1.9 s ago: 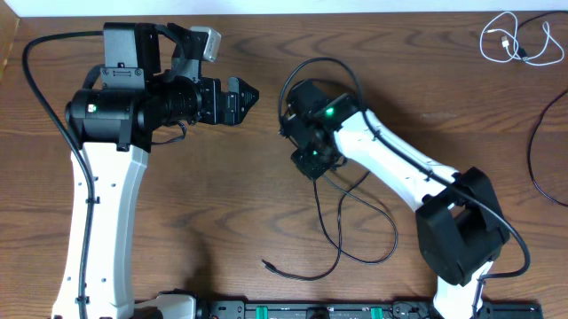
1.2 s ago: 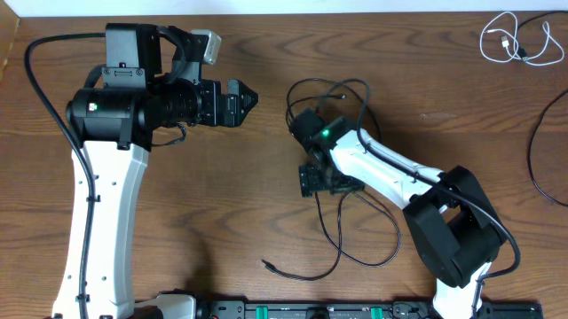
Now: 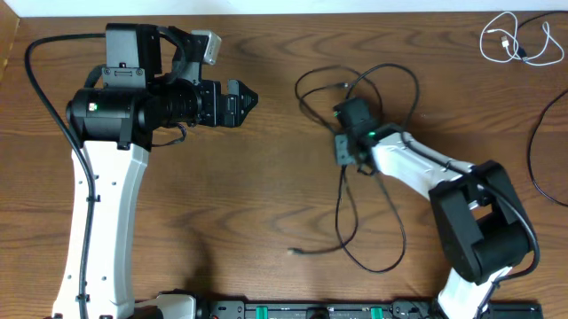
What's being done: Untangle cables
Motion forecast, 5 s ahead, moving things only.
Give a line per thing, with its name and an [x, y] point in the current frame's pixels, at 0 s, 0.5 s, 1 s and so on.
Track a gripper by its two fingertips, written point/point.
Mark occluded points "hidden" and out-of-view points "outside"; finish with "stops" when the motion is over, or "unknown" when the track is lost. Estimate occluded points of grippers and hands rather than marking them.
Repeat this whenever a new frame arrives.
black cable: [353, 170] [359, 169] [365, 165] [412, 151] [510, 173] [509, 181] [508, 186] stops
robot's right gripper: [341, 150]/[363, 148] [360, 157]/[373, 158] [365, 156]/[365, 156] [451, 45]/[451, 45] outside outside [550, 65]/outside [501, 107]/[557, 128] [429, 150]/[470, 159] [413, 169]/[438, 168] [425, 174]/[425, 174]

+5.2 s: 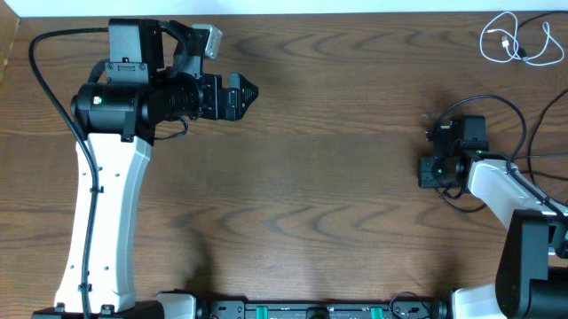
black cable: [509, 187] [522, 184] [520, 180] [519, 176] stops
robot's right gripper: [427, 174]/[427, 174] [564, 46]/[564, 46] outside outside [487, 68]/[540, 75] [470, 125]/[531, 126] [467, 149]/[527, 150] [468, 153]/[530, 155] [443, 193]/[500, 190] [431, 170]/[487, 162] [430, 171]/[487, 162]

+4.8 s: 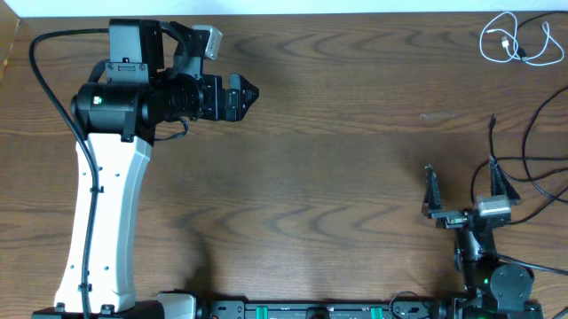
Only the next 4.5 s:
robot's left gripper: [215, 86]/[256, 93] [215, 86]/[256, 93] [215, 87]/[256, 93] [215, 87]/[256, 93] [207, 87]/[250, 95] [180, 116]/[230, 138] [178, 164]/[225, 178] [178, 174]/[225, 186] stops
robot's right gripper: [429, 170]/[486, 161] [422, 176]/[474, 168] [417, 181]/[467, 173] stops

